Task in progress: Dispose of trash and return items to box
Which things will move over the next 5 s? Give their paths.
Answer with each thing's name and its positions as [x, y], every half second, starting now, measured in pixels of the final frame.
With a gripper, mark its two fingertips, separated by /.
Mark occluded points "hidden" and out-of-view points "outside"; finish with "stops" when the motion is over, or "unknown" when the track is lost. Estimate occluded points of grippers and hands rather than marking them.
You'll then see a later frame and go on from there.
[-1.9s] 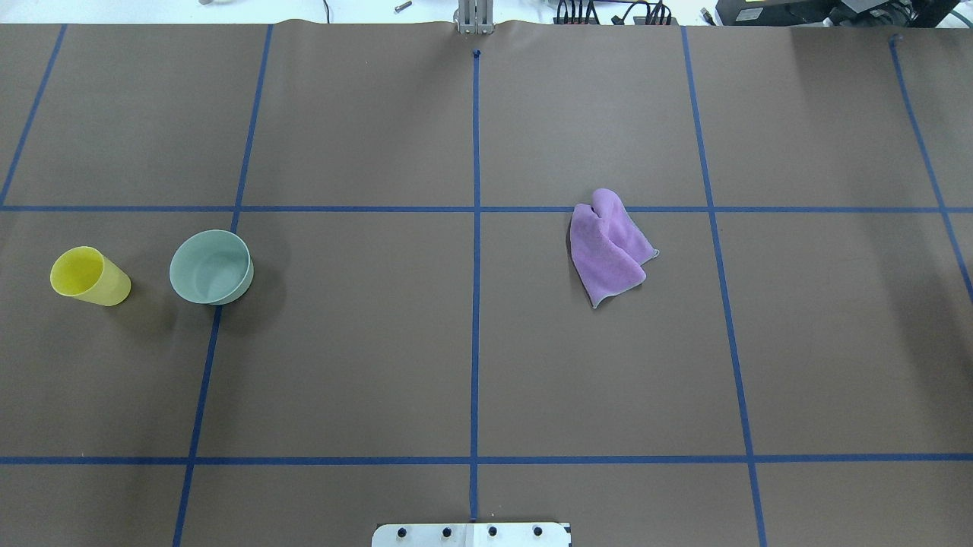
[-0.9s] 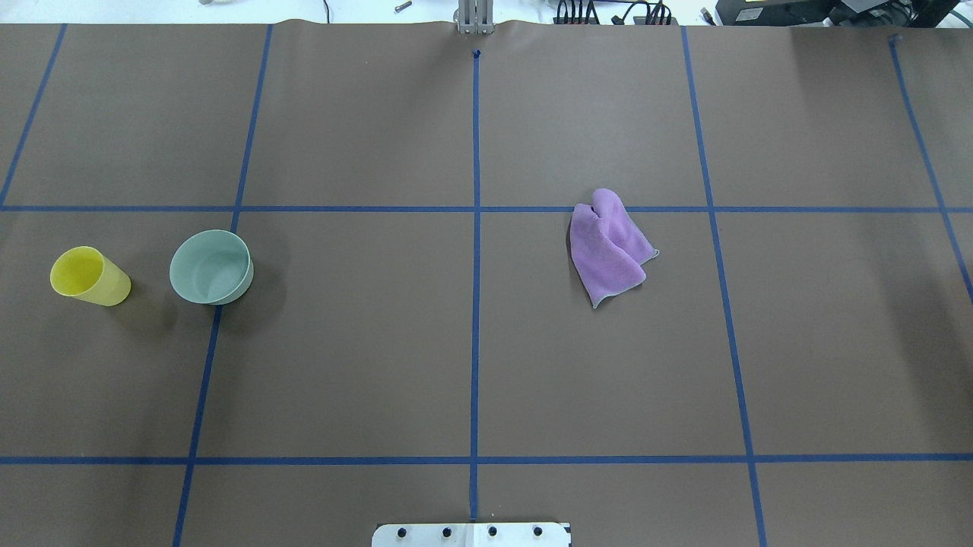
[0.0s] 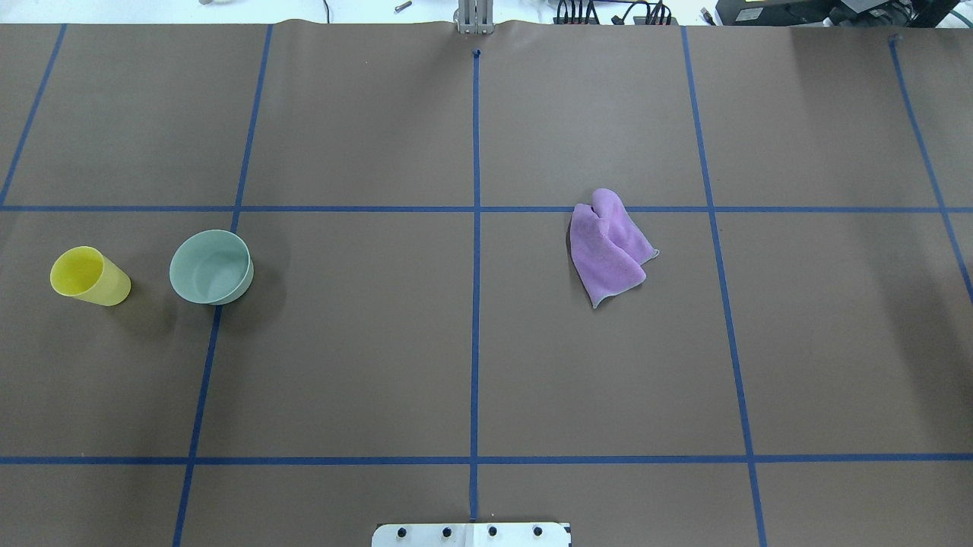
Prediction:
robot's left gripper: outside outside outside outside outside/[40, 245] [30, 261]/[83, 254] [49, 272]/[90, 268] [69, 276]/[73, 276] [6, 255]/[8, 255] outside outside
robot's right gripper: outside outside outside outside outside outside outside outside outside outside [959, 193]/outside

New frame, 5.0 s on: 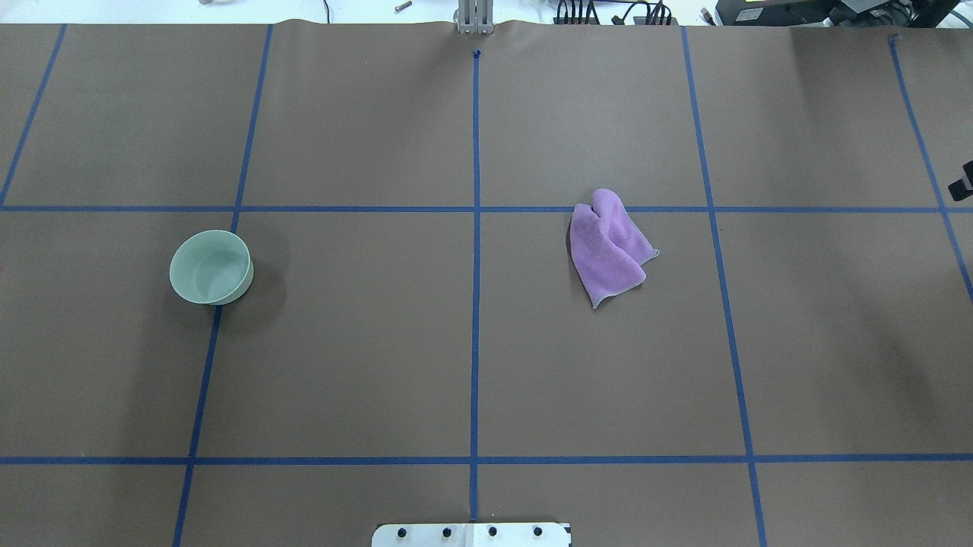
robot's right gripper: [959, 193]/outside [866, 196]/[930, 191] [817, 203]/[880, 199] [798, 207]/[861, 203] [795, 207]/[859, 203] [791, 210]/[855, 206] [791, 210]/[854, 206] [786, 207]/[850, 204] [782, 207]/[846, 203] [779, 207]/[842, 203] [721, 221]/[780, 213]

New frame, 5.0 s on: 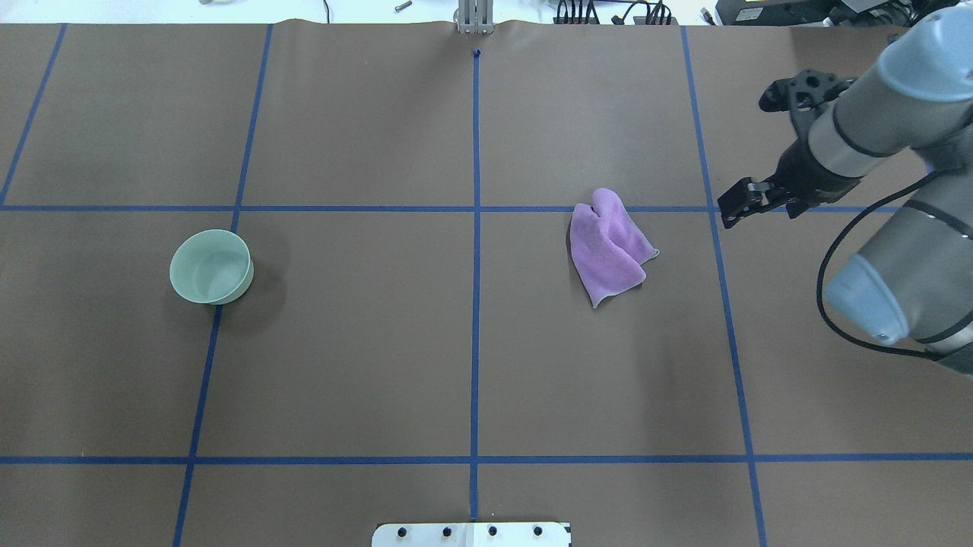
purple cloth: [610, 249] [610, 249] [610, 249] [610, 249] [610, 247] [603, 225] [663, 187] [872, 194] [965, 185] hidden hidden
robot's left gripper: outside outside outside outside outside outside outside outside outside/[45, 114] outside/[60, 108] [4, 125]/[67, 110]
robot's right gripper: [721, 221]/[780, 213] [645, 234]/[699, 231] [602, 229]/[654, 229] [580, 238]/[633, 239] [595, 241]/[619, 241] [612, 205]/[614, 205] [681, 161]/[683, 161] [889, 170]/[892, 171] outside outside outside

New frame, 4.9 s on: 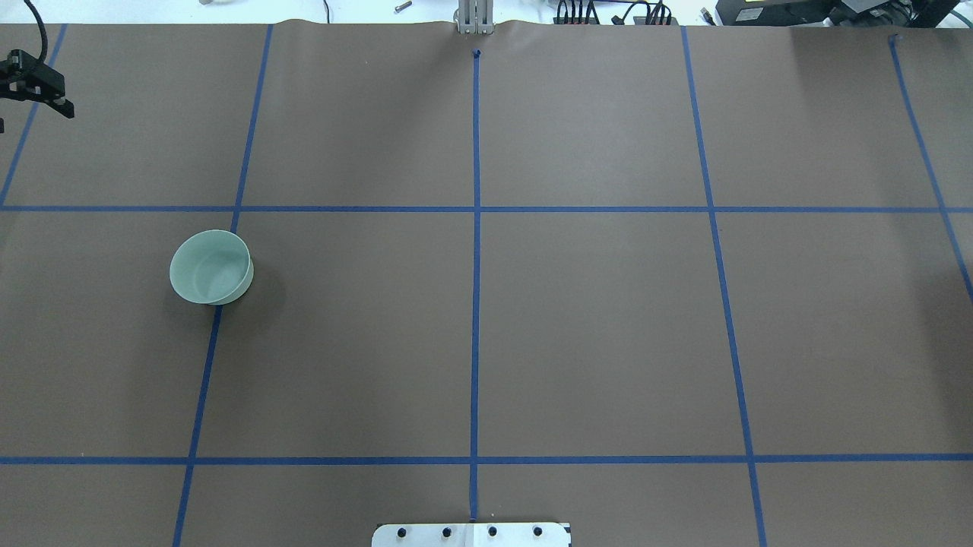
pale green bowl: [211, 267] [211, 267] [211, 267] [211, 267] [211, 267] [211, 267] [211, 270] [192, 253] [112, 209] [21, 176] hidden
robot's left gripper: outside/[63, 108] [19, 133]/[79, 121] [54, 151]/[111, 138] [96, 172]/[151, 160] [130, 221]/[185, 211] [160, 260]/[216, 253] [166, 273]/[199, 269] [180, 274]/[182, 273] [93, 215]/[95, 215] outside outside
robot's right gripper: outside outside outside outside outside outside outside outside [883, 144]/[949, 148] [810, 173]/[876, 174] [806, 178]/[872, 179]

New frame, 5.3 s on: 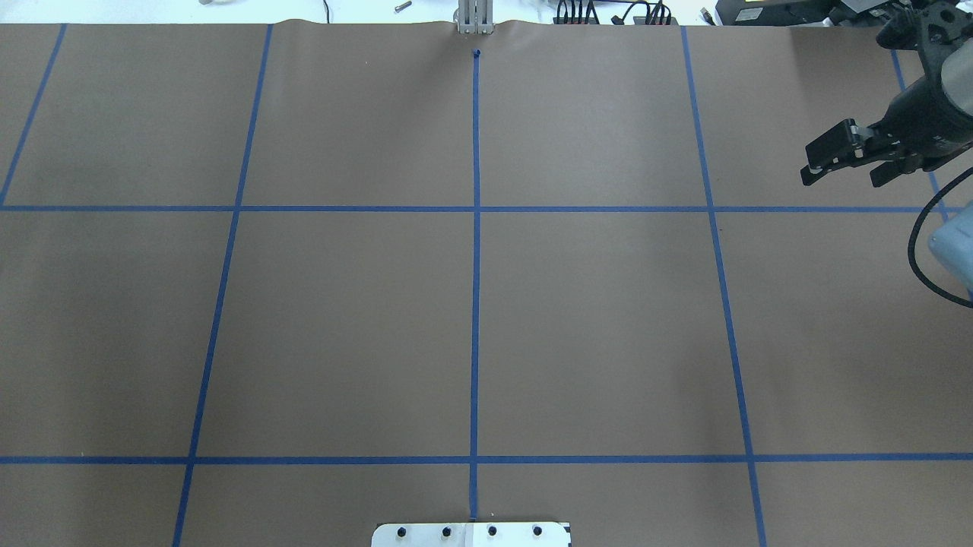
robot's right gripper: [807, 179]/[873, 180] [807, 179]/[874, 180] [807, 179]/[874, 179] [809, 180]/[875, 181] [810, 181]/[876, 182] [810, 181]/[876, 183] [809, 180]/[875, 181] [808, 180]/[874, 181] [812, 181]/[879, 182] [833, 181]/[901, 182] [920, 187]/outside

